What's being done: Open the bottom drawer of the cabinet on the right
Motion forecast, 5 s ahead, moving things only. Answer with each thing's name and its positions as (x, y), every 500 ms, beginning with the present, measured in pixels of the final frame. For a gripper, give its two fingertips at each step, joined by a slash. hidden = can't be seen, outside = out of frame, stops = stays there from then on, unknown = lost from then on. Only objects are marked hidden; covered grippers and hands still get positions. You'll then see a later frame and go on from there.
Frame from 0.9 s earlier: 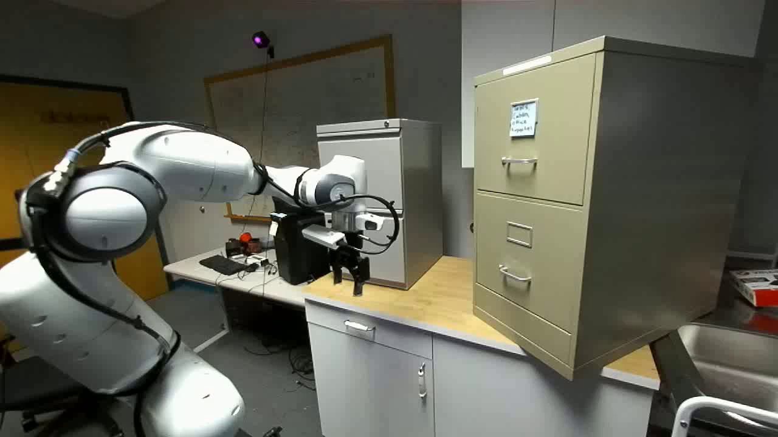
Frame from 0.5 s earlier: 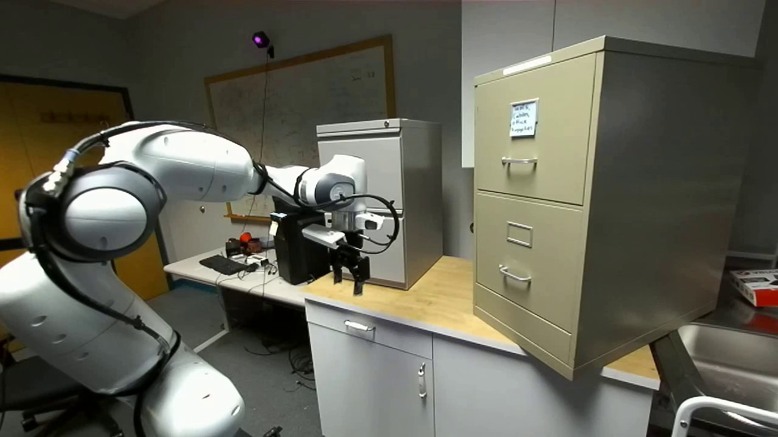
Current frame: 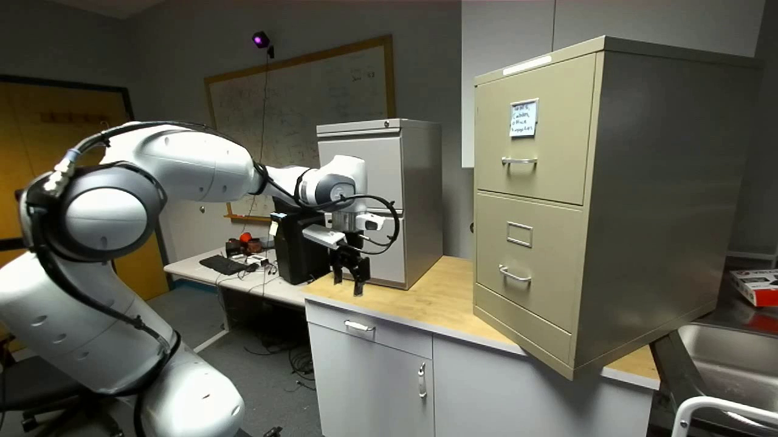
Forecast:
gripper: (358, 293)/(339, 282) (387, 282)/(369, 270) (429, 270)/(413, 253) (470, 271)/(457, 248) (501, 283)/(490, 255) (518, 297)/(510, 268) (526, 304)/(520, 280) (522, 288)/(520, 281) stops

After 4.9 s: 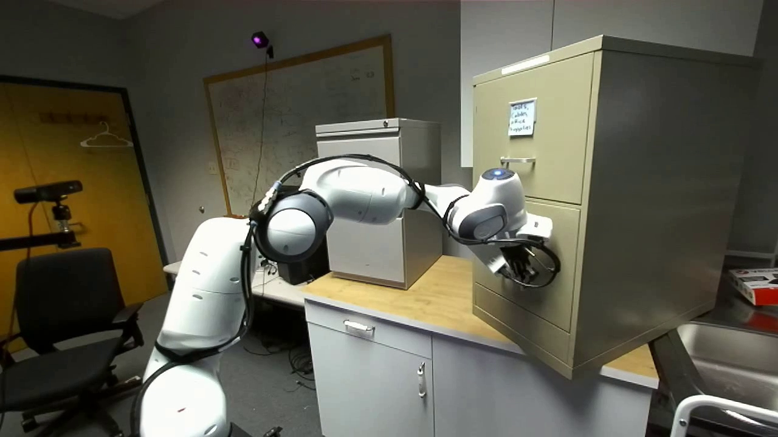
beige filing cabinet drawer: (526, 260) (522, 263) (517, 266) (512, 268) (505, 272) (497, 275) (489, 279) (479, 283) (474, 285) stops
gripper: (526, 287)/(522, 283) (520, 288)/(516, 285) (511, 291)/(508, 287) (498, 295)/(495, 290) (483, 299)/(481, 293) (467, 303)/(465, 296) (451, 307)/(449, 300) (428, 311)/(428, 304) (411, 305)/(411, 298) (407, 318)/(409, 297) (395, 320)/(402, 290)

